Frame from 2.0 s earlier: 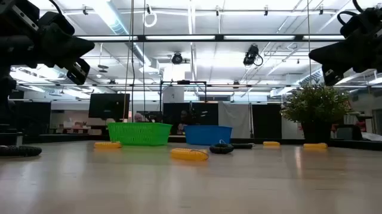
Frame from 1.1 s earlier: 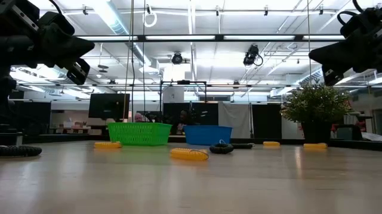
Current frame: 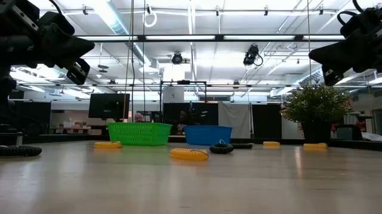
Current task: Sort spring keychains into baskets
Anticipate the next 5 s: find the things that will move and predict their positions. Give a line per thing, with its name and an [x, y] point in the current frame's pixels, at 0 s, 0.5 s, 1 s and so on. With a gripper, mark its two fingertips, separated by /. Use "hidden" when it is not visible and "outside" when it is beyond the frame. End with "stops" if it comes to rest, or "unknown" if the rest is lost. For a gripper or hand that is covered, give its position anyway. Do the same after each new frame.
robot's left gripper: [93, 44]/[92, 43] [108, 52]/[108, 52] [110, 46]/[110, 46] [115, 0]/[115, 0] outside outside outside outside [129, 2]/[129, 1] stops
robot's right gripper: [311, 54]/[310, 56] [311, 54]/[310, 56] [304, 46]/[303, 48] outside outside [263, 37]/[266, 39] [255, 43]/[257, 44] [251, 71]/[262, 78] [253, 93]/[262, 94] [256, 119]/[265, 117] [261, 130]/[270, 129]

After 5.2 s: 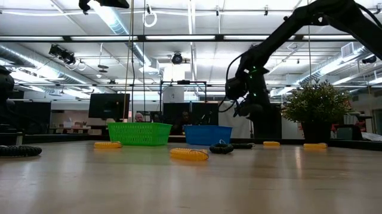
yellow spring keychain: [272, 144] [272, 144] [270, 144] [267, 141] [268, 117] [266, 93] [248, 86] [231, 79] [216, 84] [210, 108] [209, 122]
robot's right gripper: [265, 136]/[273, 134] [265, 141]/[271, 139] [266, 143]/[269, 142] [270, 142]/[270, 142] [264, 119]/[264, 119] [272, 77]/[272, 77] [266, 60]/[266, 60] [233, 62]/[233, 62] [216, 77]/[216, 77] [210, 109]/[210, 109] [204, 121]/[204, 121]

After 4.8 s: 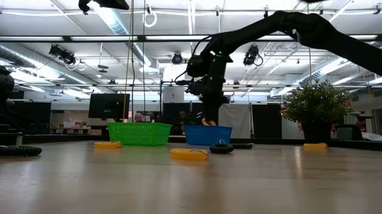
robot's left gripper: [129, 4]/[129, 4] [128, 6]/[129, 5] [128, 6]/[129, 6] [128, 7]/[128, 7] [128, 7]/[128, 7] [128, 8]/[128, 7] [128, 8]/[128, 8] [128, 8]/[128, 8] [129, 15]/[129, 15] [142, 24]/[142, 23] [154, 25]/[154, 24]
robot's right gripper: [208, 118]/[208, 118] [210, 133]/[210, 133] [209, 131]/[210, 131] [210, 132]/[214, 132] [212, 119]/[219, 120] [222, 81]/[229, 85] [240, 49]/[247, 54] [265, 45]/[271, 50] [308, 72]/[316, 76] [311, 109]/[322, 110] [309, 129]/[315, 128]

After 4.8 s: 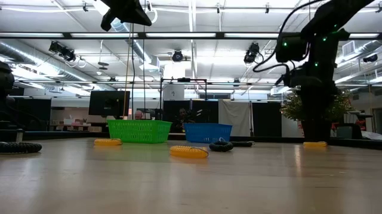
yellow spring keychain: [315, 144] [315, 144] [315, 144] [314, 144] [313, 132] [314, 76] [307, 32] [265, 27] [224, 31] [210, 40] [204, 52]
robot's left gripper: [152, 23]/[152, 23] [154, 24]/[154, 24] [154, 24]/[154, 24] [154, 24]/[154, 24] [154, 24]/[154, 24] [153, 25]/[154, 25] [153, 26]/[153, 25] [153, 26]/[153, 25] [153, 29]/[153, 29] stops
robot's right gripper: [308, 121]/[316, 121] [314, 139]/[318, 138] [315, 148]/[315, 146] [313, 148]/[313, 148] [316, 132]/[316, 132] [312, 67]/[312, 67] [322, 28]/[322, 28] [271, 19]/[271, 19] [226, 29]/[226, 29] [212, 37]/[212, 37] [196, 45]/[196, 45]

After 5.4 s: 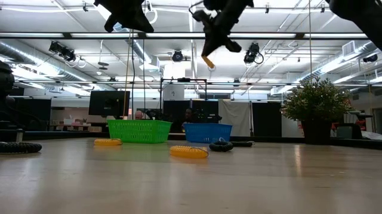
yellow spring keychain: [208, 62] [214, 90] [213, 113] [210, 123] hidden hidden hidden hidden hidden hidden hidden
robot's left gripper: [153, 31]/[153, 30] [153, 31]/[153, 30] [153, 31]/[153, 30] [153, 31]/[153, 31] [152, 31]/[153, 31] [152, 31]/[153, 31] [152, 31]/[153, 31] [152, 31]/[153, 31] [152, 32]/[153, 32] [153, 23]/[153, 23] [130, 44]/[131, 44]
robot's right gripper: [203, 57]/[203, 57] [209, 86]/[209, 86] [208, 107]/[208, 107] [205, 122]/[205, 122] [202, 124]/[205, 125] [199, 122]/[209, 125] [205, 95]/[211, 98] [227, 47]/[229, 49] [243, 4]/[243, 4] outside [254, 25]/[254, 25]

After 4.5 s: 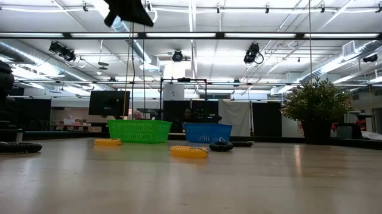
yellow spring keychain: [107, 142] [107, 142] [107, 142] [107, 142] [108, 142] [110, 142] [111, 142] [110, 142] [116, 125] [137, 50] hidden
robot's left gripper: [153, 23]/[153, 23] [130, 44]/[131, 44] [104, 87]/[116, 86] [94, 117]/[109, 117] [89, 136]/[101, 136] [98, 139]/[110, 138] [99, 139]/[110, 138] [95, 146]/[106, 146] [110, 133]/[111, 133] [135, 55]/[136, 55] outside
robot's right gripper: outside [254, 25]/[254, 25] [248, 24]/[248, 24] [245, 21]/[245, 21] [240, 18]/[240, 18] stops

